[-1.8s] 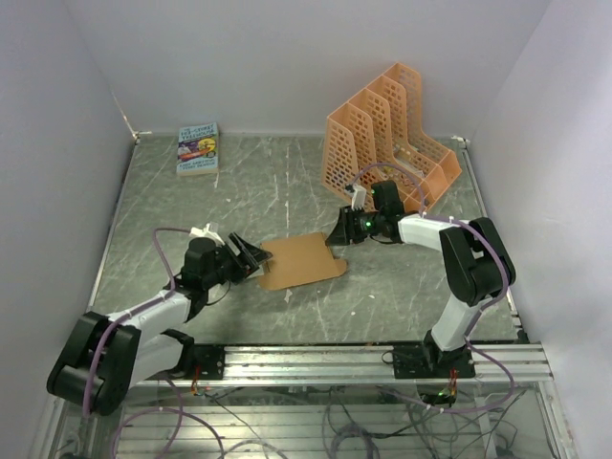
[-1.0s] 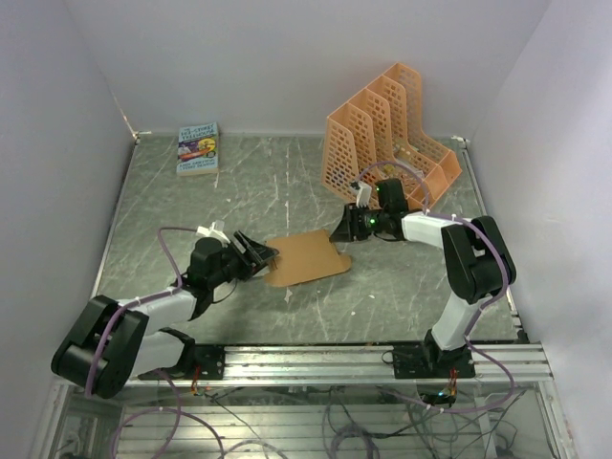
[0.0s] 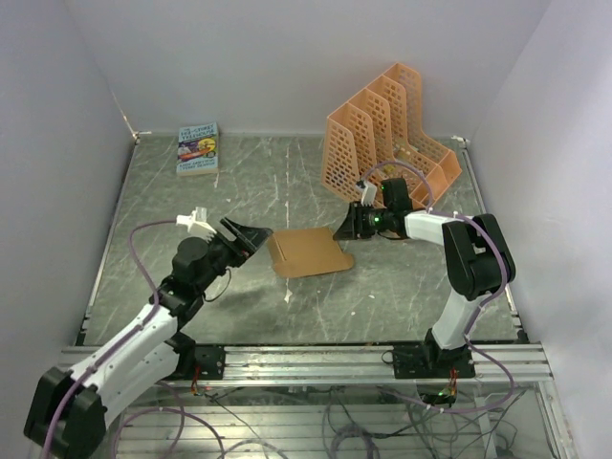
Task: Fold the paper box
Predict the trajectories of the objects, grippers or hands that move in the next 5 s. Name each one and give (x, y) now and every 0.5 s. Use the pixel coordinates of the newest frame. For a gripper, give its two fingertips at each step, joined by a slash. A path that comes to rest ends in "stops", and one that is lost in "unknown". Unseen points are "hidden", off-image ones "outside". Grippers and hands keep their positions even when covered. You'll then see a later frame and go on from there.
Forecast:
brown cardboard box: (308, 252) (314, 244) (331, 232) (341, 230) (351, 238) (367, 245) (368, 254) (368, 255) (364, 256) (361, 258) (330, 259)
robot's left gripper: (257, 241)/(269, 229) (263, 261)/(277, 246) (271, 253)/(282, 239) (296, 227)/(311, 218) (322, 228)/(334, 223) (346, 226)/(359, 223) (341, 225)/(356, 225) (350, 241)/(360, 242) (348, 247)/(358, 248) (338, 248)/(349, 249) (315, 258)/(325, 260)
robot's right gripper: (334, 238)/(339, 237) (335, 237)/(340, 237) (336, 243)/(341, 243) (339, 242)/(346, 241) (360, 234)/(368, 233) (404, 219)/(414, 217) (410, 228)/(413, 223) (398, 244)/(400, 241) (405, 246)/(408, 243) (395, 252)/(397, 249) (349, 247)/(350, 244)

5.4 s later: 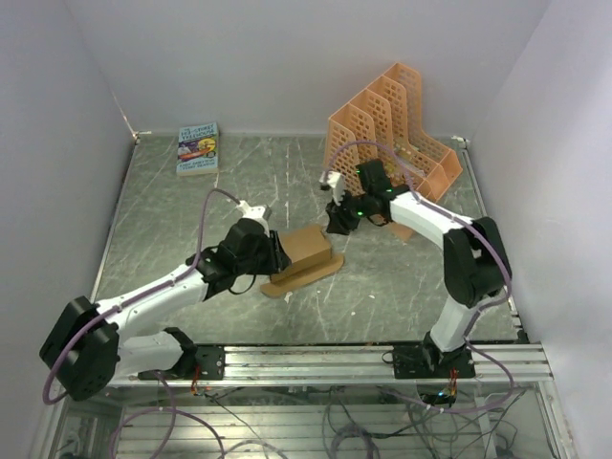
robot's left gripper: (281, 260)/(290, 260) (277, 233)/(293, 235) (271, 241)/(288, 244) (271, 243)/(287, 245) (270, 245)/(287, 246) (276, 253)/(292, 255) (292, 240)/(307, 241) stops
robot's right gripper: (328, 231)/(331, 223) (346, 261)/(355, 253) (339, 262)/(347, 259) (335, 260)/(340, 259) (331, 265)/(332, 264) (333, 248)/(334, 248) (331, 249)/(332, 248) (339, 252)/(340, 250) (342, 247)/(346, 243) (336, 250)/(341, 246) (335, 250)/(336, 249)

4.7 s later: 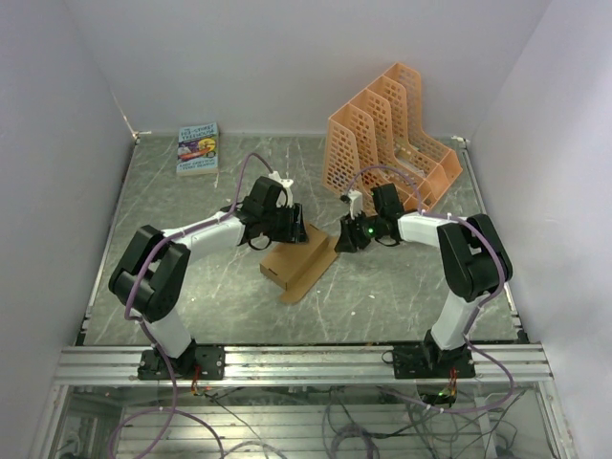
brown cardboard box: (298, 261) (296, 261) (295, 261) (291, 261) (287, 262) (285, 265) (282, 271) (282, 273) (282, 273) (282, 270) (284, 265)
robot's left gripper: (295, 239)/(309, 241) (294, 239)/(308, 241) (293, 238)/(307, 241) (281, 229)/(296, 231) (280, 228)/(297, 232) (263, 237)/(287, 255) (280, 233)/(295, 259) (285, 243)/(299, 270) (273, 244)/(289, 270) (272, 244)/(287, 268) (266, 244)/(282, 267)
robot's right gripper: (335, 249)/(339, 245) (334, 249)/(334, 249) (332, 249)/(333, 248) (330, 248)/(331, 248) (325, 252)/(326, 251) (324, 257)/(325, 257) (320, 263)/(320, 262) (319, 264)/(320, 263) (319, 264)/(319, 264) (318, 265)/(319, 264) (324, 262)/(324, 262)

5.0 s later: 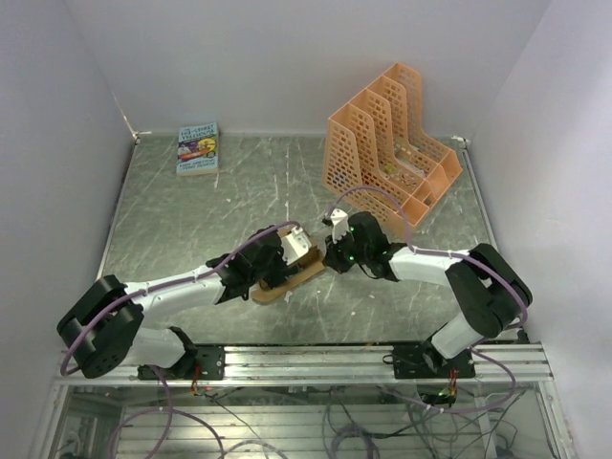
robot's left gripper: (266, 243)/(282, 267) (267, 246)/(283, 268) (272, 242)/(288, 265) (278, 239)/(293, 262) (278, 239)/(292, 260) (286, 236)/(302, 259) (291, 230)/(300, 236) (292, 235)/(301, 240) stops

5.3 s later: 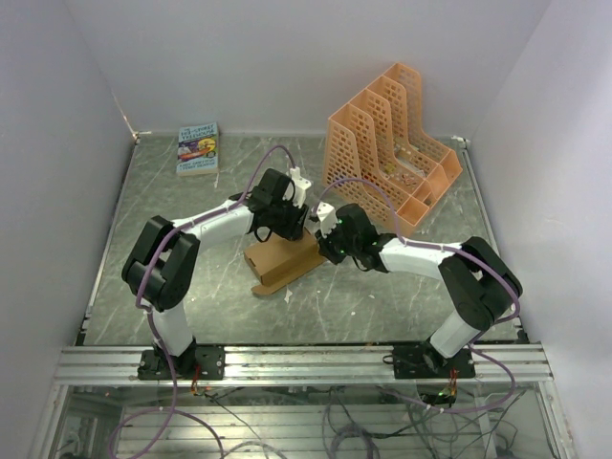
robot's left gripper: (295, 234)/(303, 239) (295, 234)/(304, 239) (278, 222)/(286, 224) (238, 247)/(265, 242) (254, 242)/(275, 242) (251, 262)/(270, 260) (267, 275)/(284, 272) (274, 245)/(288, 243) (279, 256)/(291, 255) stops
robot's right gripper: (320, 251)/(321, 250) (319, 241)/(323, 237) (315, 233)/(319, 227) (302, 280)/(295, 249) (321, 265)/(320, 264) (305, 251)/(305, 251) (301, 252)/(300, 242) (331, 304)/(320, 283) (318, 298)/(311, 286) (314, 293)/(311, 287) (312, 288)/(311, 286)

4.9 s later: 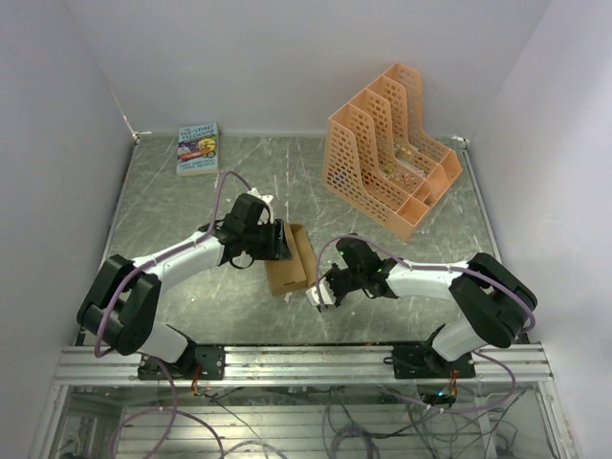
robot's left gripper: (277, 256)/(291, 256) (277, 256)/(290, 256) (277, 256)/(290, 256) (277, 255)/(289, 255) (275, 254)/(288, 254) (267, 249)/(283, 249) (271, 253)/(285, 253) (278, 255)/(291, 256) (274, 253)/(287, 253) (268, 249)/(283, 250) (257, 245)/(277, 243)

